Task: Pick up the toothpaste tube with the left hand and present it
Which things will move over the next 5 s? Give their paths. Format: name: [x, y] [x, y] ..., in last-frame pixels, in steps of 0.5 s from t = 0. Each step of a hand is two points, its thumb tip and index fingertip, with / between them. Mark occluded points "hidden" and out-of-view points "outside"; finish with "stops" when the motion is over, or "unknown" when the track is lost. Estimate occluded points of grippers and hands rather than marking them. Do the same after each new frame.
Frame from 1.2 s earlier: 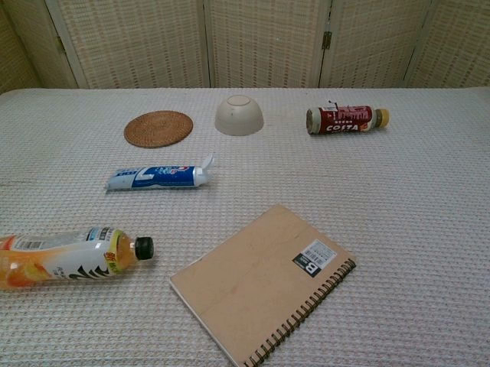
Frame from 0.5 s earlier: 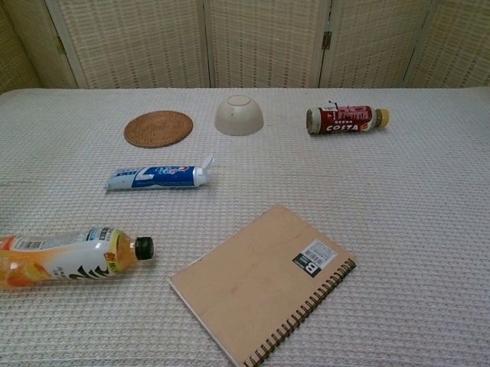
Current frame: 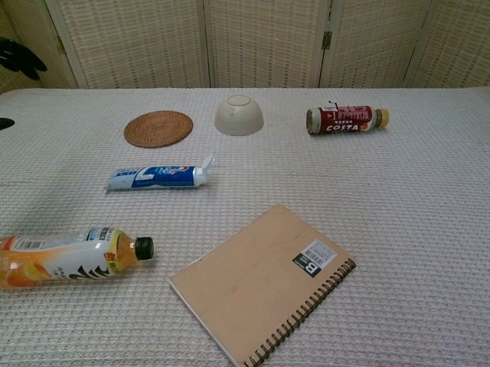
blue and white toothpaste tube: [159, 177] [159, 177] [159, 177] [159, 177] [161, 177] [178, 154] [217, 147] [239, 146] [242, 143] [245, 132] [262, 119]
left robot hand: [14, 122]/[46, 70] [91, 141]/[118, 97] [130, 174]/[151, 139] [149, 190]/[163, 163] [152, 185]/[156, 167] [168, 163]/[170, 144] [204, 158]/[205, 135] [225, 158]/[226, 134] [227, 156]/[227, 131] [228, 145]/[227, 122] [243, 136]/[241, 110]
right robot hand: outside outside outside outside outside outside [426, 141]/[363, 61] [385, 157]/[324, 82] [373, 167]/[315, 97] [382, 164]/[328, 94] [369, 91]/[322, 20]

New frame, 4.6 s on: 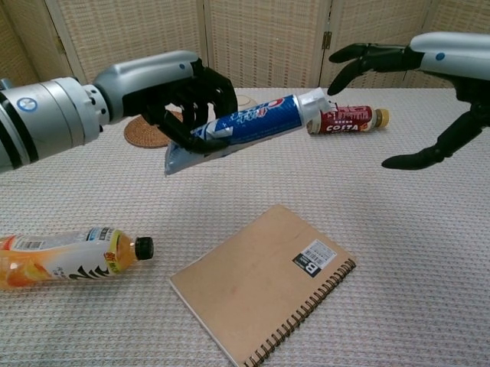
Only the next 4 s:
blue and white toothpaste tube: [247, 129] [266, 116] [272, 106] [269, 99] [266, 95] [248, 111] [200, 157] [188, 187] [188, 187]
left robot hand: [228, 143]/[227, 120] [247, 134]/[244, 108] [253, 126]/[248, 100] [252, 122]/[248, 94] [250, 118]/[245, 90] [234, 129]/[231, 103] [192, 164]/[193, 144] [169, 172]/[191, 140] [51, 116]/[70, 76]
right robot hand: [383, 164]/[329, 93] [366, 73]/[320, 2] [318, 9]/[287, 15] [338, 4]/[277, 11] [363, 1]/[284, 10] [383, 0]/[304, 12] outside outside outside

